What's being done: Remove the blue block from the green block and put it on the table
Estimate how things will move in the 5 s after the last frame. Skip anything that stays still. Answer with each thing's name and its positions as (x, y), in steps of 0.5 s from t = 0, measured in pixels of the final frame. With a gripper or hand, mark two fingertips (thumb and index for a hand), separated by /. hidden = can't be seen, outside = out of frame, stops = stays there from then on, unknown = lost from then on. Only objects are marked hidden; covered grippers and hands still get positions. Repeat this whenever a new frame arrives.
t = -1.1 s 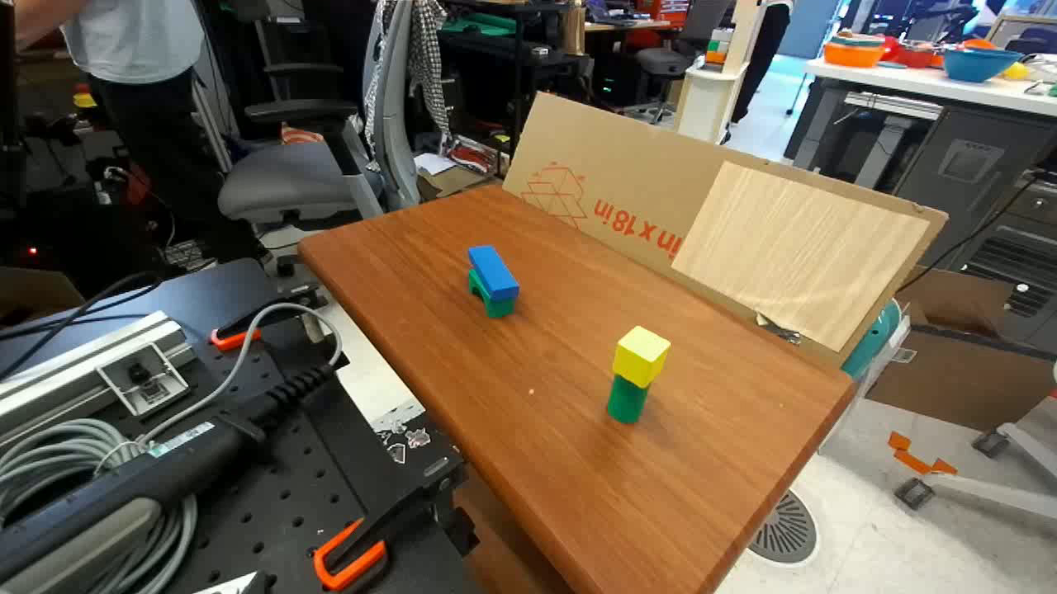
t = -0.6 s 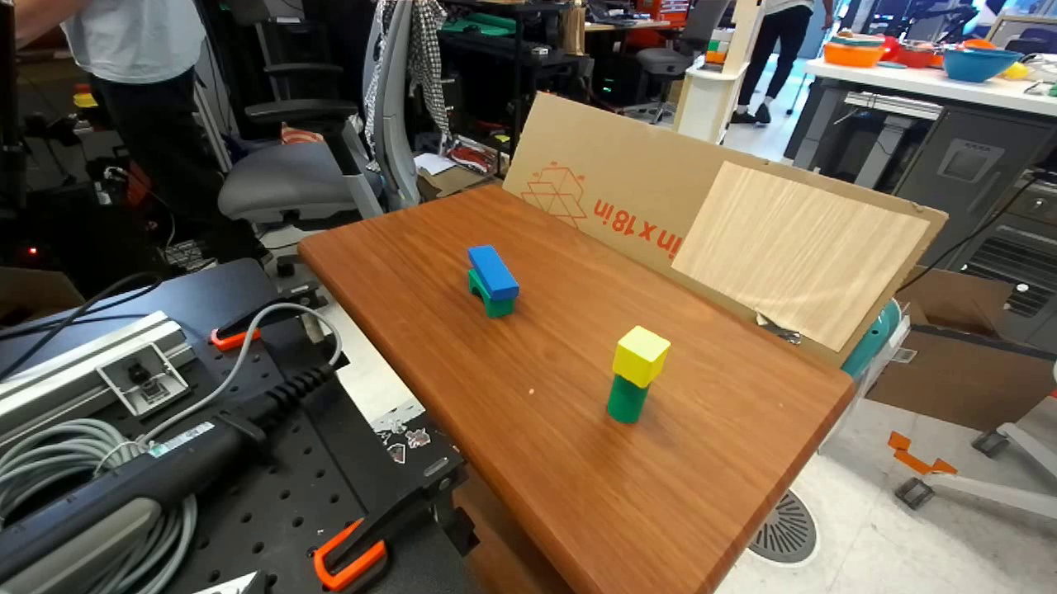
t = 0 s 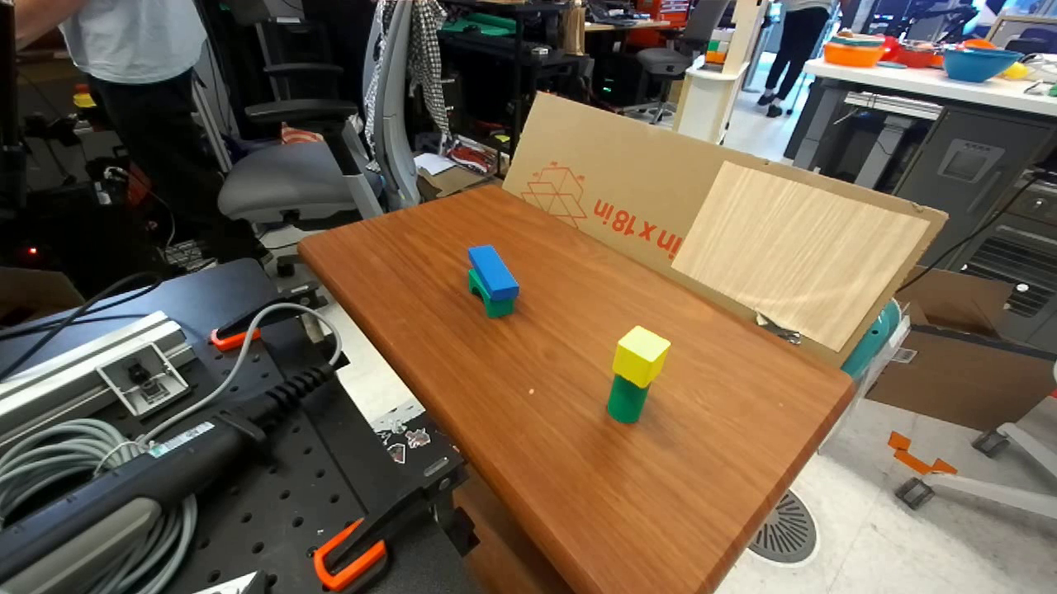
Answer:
human hand: outside outside outside outside outside outside outside outside outside (66, 74)/(61, 88) (190, 135)/(180, 145)
gripper: outside/(259, 18) outside/(259, 18) outside/(261, 16) (363, 79)/(305, 82) (451, 227)/(374, 206) (484, 279)/(403, 260) (531, 279)/(447, 266) (541, 273)/(461, 265) (537, 276)/(460, 273) (525, 277)/(469, 279) (510, 281)/(484, 282)

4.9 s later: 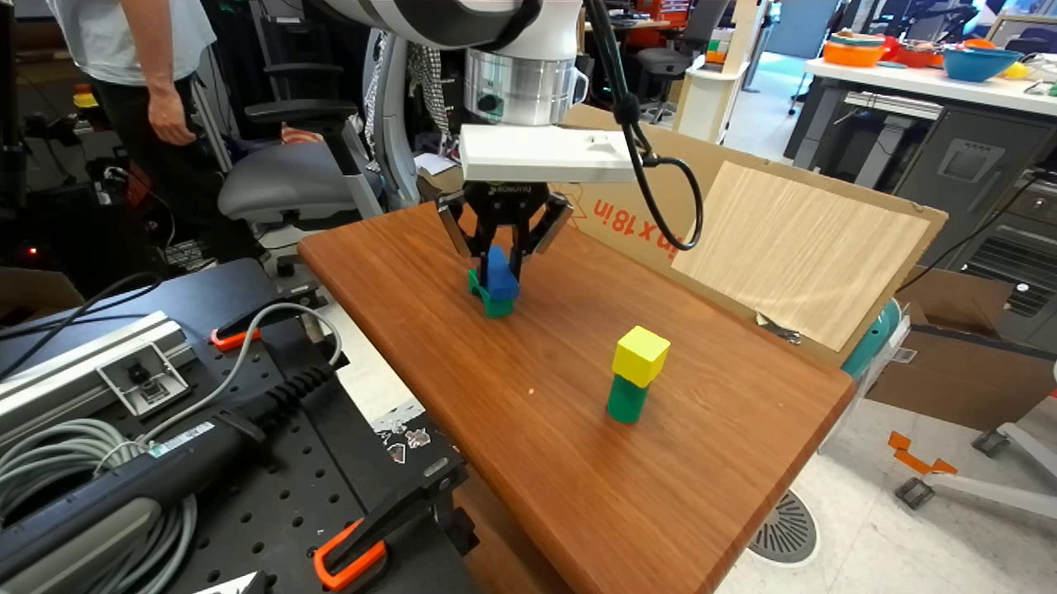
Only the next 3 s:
blue rectangular block: (500, 274) (525, 270) (569, 285) (590, 330) (591, 345) stops
gripper: (510, 281)/(483, 282) (527, 279)/(499, 280) (583, 294)/(553, 293) (603, 344)/(572, 340) (611, 362)/(568, 353) (642, 334)/(559, 317) (630, 259)/(554, 235)

